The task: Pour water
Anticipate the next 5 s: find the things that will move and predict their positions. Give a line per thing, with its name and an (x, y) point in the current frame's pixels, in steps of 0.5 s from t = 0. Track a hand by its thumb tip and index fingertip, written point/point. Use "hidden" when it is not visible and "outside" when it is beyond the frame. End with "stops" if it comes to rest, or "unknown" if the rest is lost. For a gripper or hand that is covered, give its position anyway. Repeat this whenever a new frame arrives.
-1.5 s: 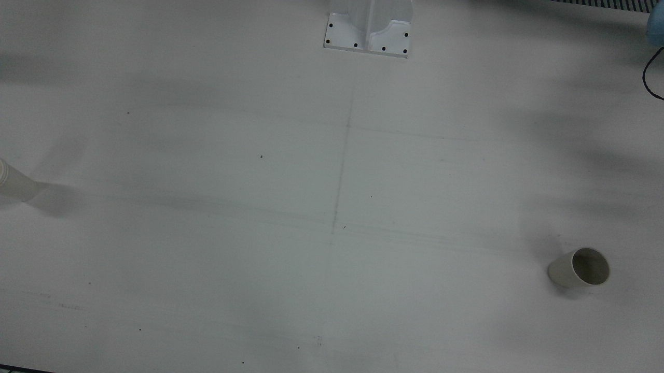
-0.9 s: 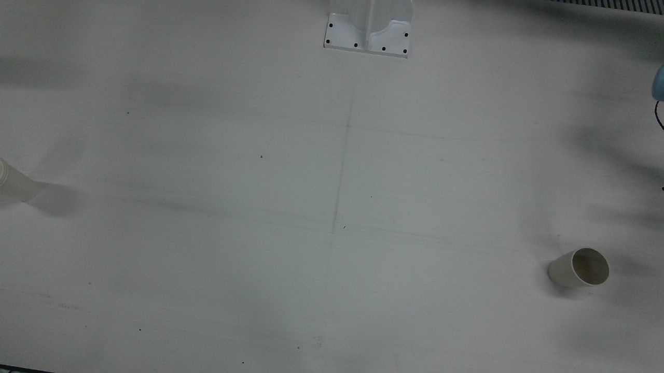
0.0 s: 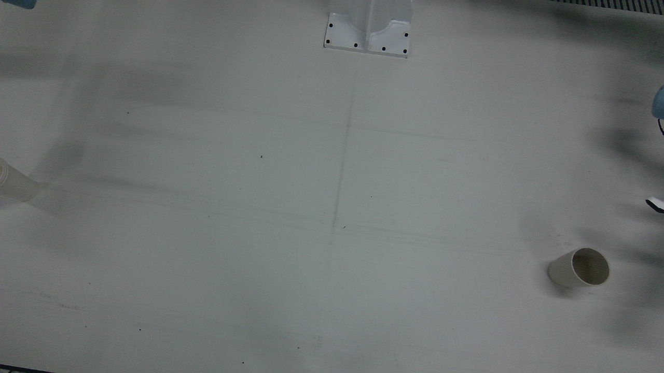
single paper cup: (579, 268) (579, 268) (579, 268) (579, 268) (579, 267) (579, 266) (579, 267) (578, 266) (567, 257) (558, 252) (552, 253)
right robot hand: (646, 199)/(663, 288) (616, 205)/(632, 298) (585, 211)/(601, 308) (569, 215)/(581, 306) (567, 217)/(572, 292) (565, 219)/(563, 278) (561, 232)/(562, 276) (555, 243)/(560, 275) (545, 235)/(548, 267) (535, 230)/(539, 263) (528, 230)/(533, 265)

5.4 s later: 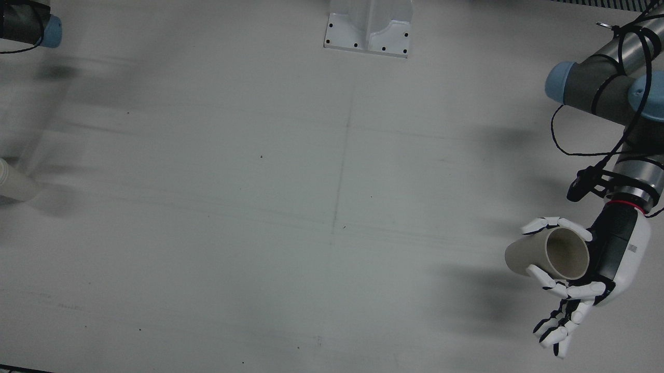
single paper cup: (548, 254) (549, 254) (549, 254) (551, 255) (553, 256) (553, 256) (465, 212) (377, 168) (313, 140) (260, 119) (217, 101)
stack of nested white paper cups: (11, 181) (11, 181) (11, 181) (13, 180) (11, 179) (1, 177) hidden hidden hidden hidden (73, 105)
left robot hand: outside outside outside (38, 162)/(6, 202) (32, 170)/(9, 196) (14, 167)/(0, 194) outside outside outside outside (60, 74)/(74, 120)
right robot hand: (523, 230)/(529, 266) (523, 230)/(530, 266) (524, 231)/(531, 266) (526, 232)/(533, 267) (528, 233)/(536, 268) (528, 233)/(536, 268) (444, 191)/(444, 222) (359, 148)/(350, 175) (301, 121)/(287, 146) (255, 100)/(236, 124) (217, 82)/(191, 105)

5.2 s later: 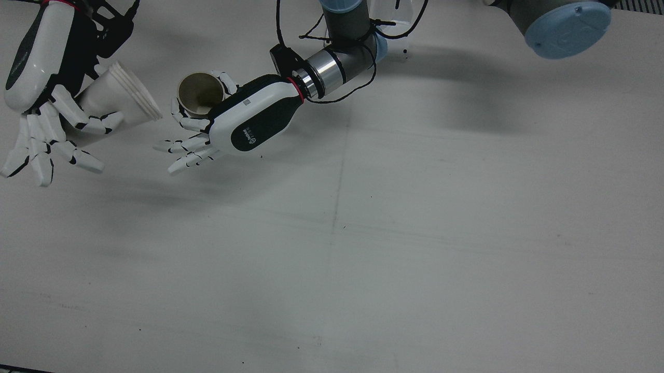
single paper cup: (201, 95) (199, 101) (208, 104) (216, 108) (296, 146) (388, 190) (460, 232) (504, 255) (530, 268) (553, 279) (554, 282)
stack of nested white paper cups: (114, 104) (165, 70) (115, 83) (65, 96) hidden hidden hidden hidden hidden hidden hidden
left robot hand: (108, 73)/(122, 116) (157, 42)/(174, 82) (107, 53)/(121, 95) (57, 63)/(68, 107) outside outside outside outside outside outside outside
right robot hand: (204, 76)/(174, 99) (203, 79)/(173, 115) (209, 82)/(178, 114) (216, 84)/(184, 112) (285, 123)/(265, 150) (367, 169)/(359, 196) (439, 210)/(436, 238) (482, 231)/(483, 262) (506, 238)/(509, 275) (528, 244)/(535, 291) (538, 242)/(554, 324)

